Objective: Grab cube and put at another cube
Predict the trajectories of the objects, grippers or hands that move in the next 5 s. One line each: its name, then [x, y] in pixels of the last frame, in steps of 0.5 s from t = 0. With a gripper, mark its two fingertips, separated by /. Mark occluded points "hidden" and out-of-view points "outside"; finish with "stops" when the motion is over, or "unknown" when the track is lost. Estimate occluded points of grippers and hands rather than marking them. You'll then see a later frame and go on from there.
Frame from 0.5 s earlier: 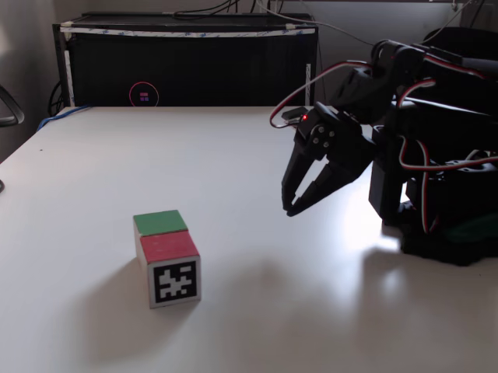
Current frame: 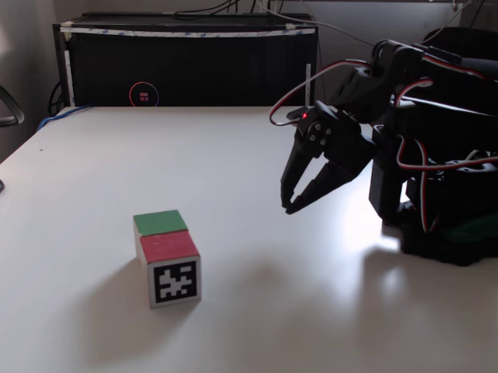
green-topped wooden cube: [162, 242] [162, 242] [162, 242] [162, 242] [162, 242] [162, 242] [164, 240] [164, 230] [160, 187] [163, 196] [165, 205]
gripper: [288, 212]/[287, 212] [269, 171]/[258, 163] [227, 165]/[174, 151] [203, 185]/[134, 182] [197, 216]/[126, 221] [198, 242]/[131, 253] [191, 250]/[138, 258] [182, 243]/[141, 247] [185, 186]/[140, 178] [207, 180]/[159, 174] [192, 214]/[142, 214]

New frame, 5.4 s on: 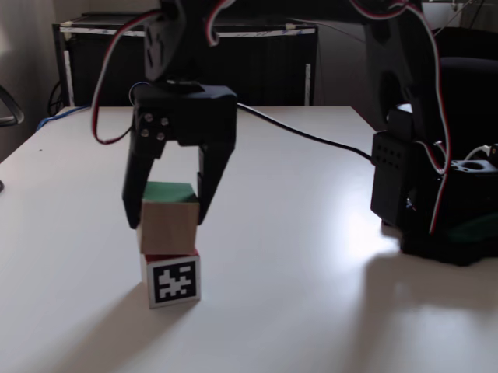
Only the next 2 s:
gripper: [192, 225]/[143, 229] [195, 224]/[136, 231] [231, 180]/[160, 181] [272, 73]/[247, 32] [264, 204]/[264, 204]

